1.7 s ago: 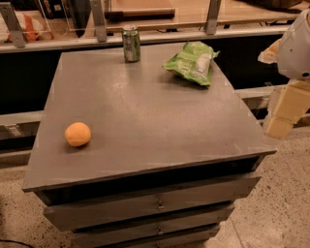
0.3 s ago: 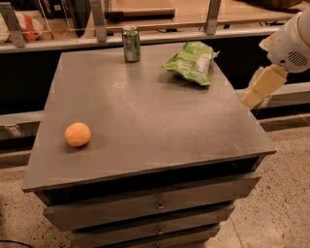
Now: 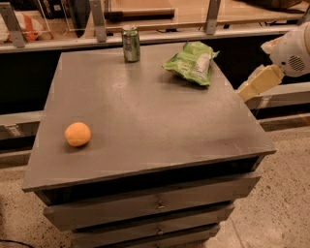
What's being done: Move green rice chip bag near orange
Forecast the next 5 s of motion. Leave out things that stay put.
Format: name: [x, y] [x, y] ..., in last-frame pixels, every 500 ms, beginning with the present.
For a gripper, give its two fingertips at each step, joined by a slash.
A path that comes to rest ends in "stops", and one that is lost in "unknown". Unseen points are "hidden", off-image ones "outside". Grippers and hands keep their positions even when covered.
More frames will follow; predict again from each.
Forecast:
green rice chip bag: [192, 64] [192, 64] [192, 64] [192, 64] [192, 64] [192, 64] [192, 64] [192, 64] [192, 64] [185, 65] [181, 65]
robot gripper: [235, 98]/[262, 47] [229, 90]/[260, 49] [224, 88]/[256, 51] [219, 88]/[252, 54] [211, 84]/[243, 53] [199, 78]/[231, 51] [193, 76]/[224, 50] [188, 75]/[219, 51] [184, 77]/[213, 53] [181, 76]/[203, 57] [179, 75]/[196, 60]

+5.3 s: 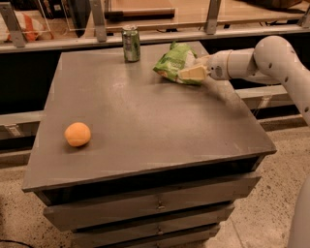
green rice chip bag: [180, 64] [182, 63] [187, 68] [191, 75] [187, 83] [184, 90] [171, 97] [153, 106] [135, 110] [126, 114] [124, 117]
robot gripper: [178, 74]/[192, 62] [183, 68]/[194, 56] [189, 68]/[195, 57] [193, 73]/[194, 63] [191, 79]/[192, 69] [188, 86]/[190, 75] [176, 91]/[178, 81] [157, 101]/[159, 90] [138, 104]/[139, 94] [129, 107]/[131, 97] [126, 110]/[129, 100]

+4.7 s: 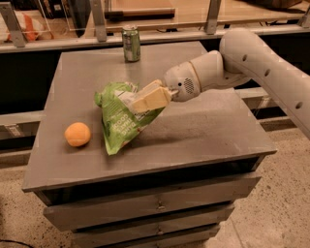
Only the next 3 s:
robot gripper: [128, 108]/[130, 98] [126, 111]/[128, 101] [128, 114]/[130, 100] [133, 118]/[133, 98] [138, 122]/[136, 96] [153, 118]/[156, 88] [169, 115]/[176, 80]

